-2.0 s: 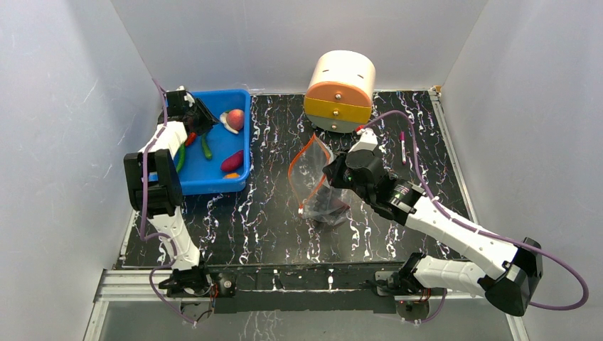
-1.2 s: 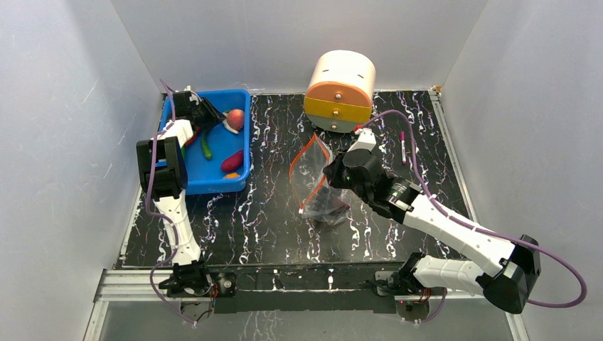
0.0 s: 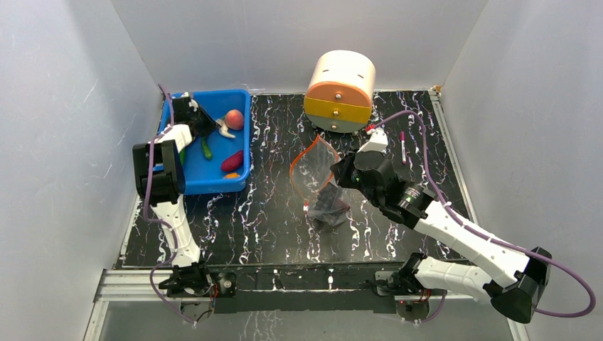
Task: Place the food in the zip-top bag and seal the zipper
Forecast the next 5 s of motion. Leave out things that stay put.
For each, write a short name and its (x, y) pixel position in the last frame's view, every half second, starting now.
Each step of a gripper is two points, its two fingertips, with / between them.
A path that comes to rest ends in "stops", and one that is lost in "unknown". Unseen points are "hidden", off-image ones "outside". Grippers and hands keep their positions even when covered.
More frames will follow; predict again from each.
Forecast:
cream-white toy mushroom: (223, 128) (218, 136) (231, 137) (263, 145) (286, 158) (301, 169) (307, 180) (312, 194) stops
robot's left gripper: (220, 127)/(220, 127) (215, 134)/(215, 134) (224, 132)/(224, 132) (259, 142)/(259, 142) (285, 157)/(285, 157) (298, 164)/(298, 164) (299, 171)/(299, 171) (291, 163)/(302, 165) (253, 137)/(279, 137) (219, 130)/(237, 122) (215, 121)/(229, 111)
robot's right gripper: (333, 166)/(333, 166) (334, 167)/(334, 167) (330, 167)/(330, 167) (326, 168)/(326, 168) (321, 165)/(321, 165) (317, 165)/(317, 165) (316, 165)/(316, 165) (318, 165)/(318, 165) (323, 165)/(323, 165) stops

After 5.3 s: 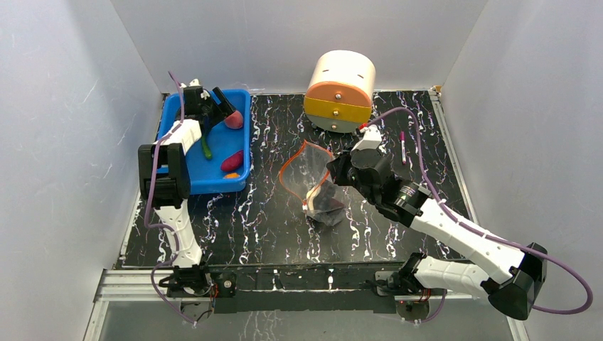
pink toy peach: (234, 119) (234, 119) (233, 120) (227, 122) (241, 133) (260, 144) (283, 154) (297, 165) (302, 184) (315, 192) (329, 189)
robot's left gripper: (220, 119)/(234, 109) (226, 123)/(238, 114) (227, 122)/(236, 116) (218, 125)/(228, 119) (227, 135)/(238, 129) (254, 145)/(264, 142) (275, 150)/(282, 149) (291, 167)/(296, 165) (290, 167)/(303, 165) (274, 146)/(295, 146) (231, 128)/(256, 124)

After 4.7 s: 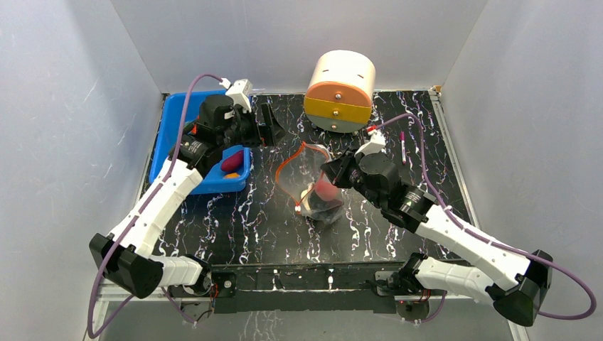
clear zip-top bag with orange zipper: (311, 183) (316, 186) (319, 187) (319, 187) (320, 187) (320, 187) (320, 187) (320, 187) (320, 185) (324, 172) (320, 170)
cream-white toy mushroom: (307, 198) (311, 202) (313, 203) (314, 203) (315, 203) (315, 203) (315, 203) (315, 203) (316, 202) (320, 186) (317, 187)
pink toy peach: (326, 188) (330, 190) (333, 190) (334, 190) (334, 190) (334, 190) (334, 190) (334, 190) (334, 189) (335, 172) (331, 171)
short dark green pepper: hidden (205, 142) (205, 142) (205, 142) (206, 142) (206, 142) (207, 140) (206, 133) (220, 131) (248, 146) (269, 163)
robot's left gripper: (262, 133)/(286, 133) (214, 128)/(234, 123) (198, 136)/(214, 130) (198, 152)/(208, 147) (200, 147)/(209, 144) (203, 149)/(209, 147) (205, 148)/(209, 147) (204, 139)/(208, 137) (220, 139)/(225, 138) (248, 153)/(252, 153) (265, 172)/(267, 173)
robot's right gripper: (323, 165)/(323, 165) (326, 167)/(326, 167) (331, 167)/(331, 167) (334, 166)/(334, 166) (335, 166)/(335, 166) (334, 166)/(334, 166) (333, 166)/(333, 166) (333, 166)/(333, 166) (335, 161)/(335, 161) (336, 145)/(336, 145) (332, 144)/(332, 144)

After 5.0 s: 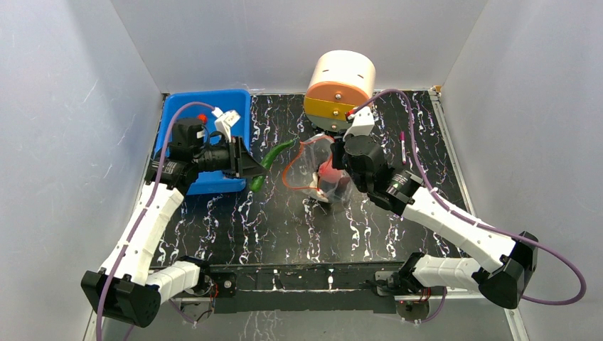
clear zip-top bag with orange zipper: (319, 170) (315, 173) (306, 176) stops
cream-white toy mushroom: (317, 187) (312, 190) (303, 192) (301, 195) (300, 194) (299, 194) (299, 193) (297, 191) (292, 185) (293, 184) (298, 185)
pink toy peach: (331, 171) (326, 174) (316, 176) (318, 179) (319, 180) (321, 181) (323, 182) (321, 181) (315, 180) (316, 180) (321, 180)
short dark green pepper: (269, 164) (280, 177) (289, 174) (290, 170) (294, 175) (300, 179) (305, 184) (304, 185) (299, 182) (300, 181) (305, 182)
robot's left gripper: (263, 170)/(266, 171) (277, 182)/(280, 182) (284, 179)/(287, 179) (287, 175)/(291, 175) (289, 172)/(293, 172) (289, 172)/(300, 170) (267, 161)/(281, 161) (274, 174)/(275, 174) (284, 164)/(284, 164) (287, 162)/(287, 162) (273, 157)/(286, 157)
robot's right gripper: (332, 144)/(332, 144) (325, 145)/(325, 145) (314, 150)/(314, 150) (306, 157)/(306, 157) (304, 159)/(304, 159) (309, 156)/(309, 156) (314, 156)/(314, 156) (314, 156)/(314, 156) (322, 156)/(322, 156) stops

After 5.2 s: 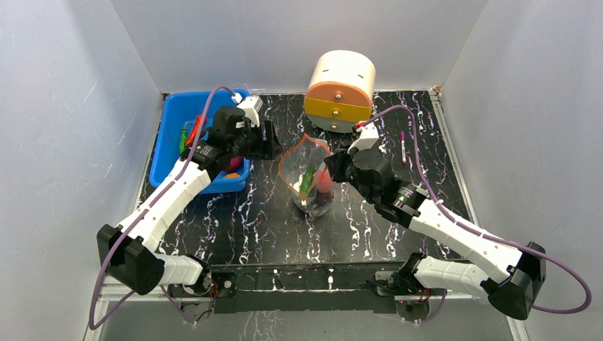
red-orange toy carrot: (196, 130) hidden hidden hidden hidden hidden (198, 130) (201, 131) (204, 130) (206, 117) (226, 119)
robot's left gripper: (267, 149)/(283, 150) (231, 129)/(251, 132) (200, 121)/(218, 125) (192, 124)/(207, 128) (191, 131)/(204, 135) (189, 128)/(200, 132) (194, 132)/(202, 134) (199, 136)/(203, 137) (201, 138)/(206, 138) (203, 126)/(208, 126) (224, 124)/(228, 124)
robot's right gripper: (326, 158)/(326, 158) (324, 160)/(324, 160) (322, 163)/(322, 163) (322, 163)/(322, 163) (324, 166)/(324, 166) (324, 167)/(324, 167) (324, 167)/(324, 167) (325, 167)/(325, 167) (327, 168)/(327, 168) (323, 171)/(323, 171) (318, 166)/(318, 166)

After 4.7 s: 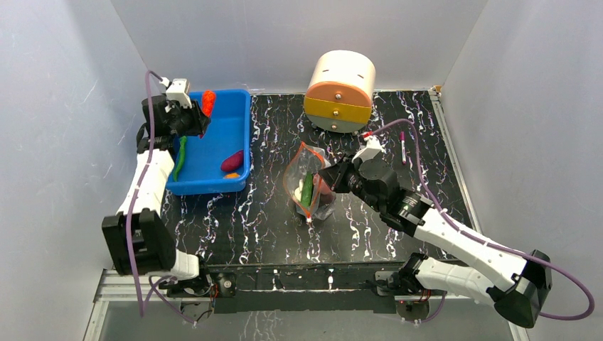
red-orange toy carrot: (206, 110) (238, 125) (265, 137) (285, 158) (299, 172) (303, 170) (305, 169) (307, 177) stops
robot's left gripper: (204, 119)/(209, 120) (234, 131)/(237, 131) (267, 150)/(270, 150) (287, 173)/(290, 173) (298, 183)/(301, 182) (300, 178)/(304, 177) (302, 176)/(308, 173) (295, 170)/(305, 167) (278, 153)/(299, 154) (251, 134)/(279, 141) (221, 132)/(246, 136)
robot's right gripper: (320, 171)/(320, 171) (319, 165)/(319, 165) (323, 152)/(323, 152) (324, 150)/(324, 150) (318, 151)/(318, 151) (311, 160)/(311, 160) (311, 160)/(311, 160) (314, 159)/(314, 159) (319, 158)/(319, 158) (323, 160)/(323, 160) (325, 164)/(325, 164)

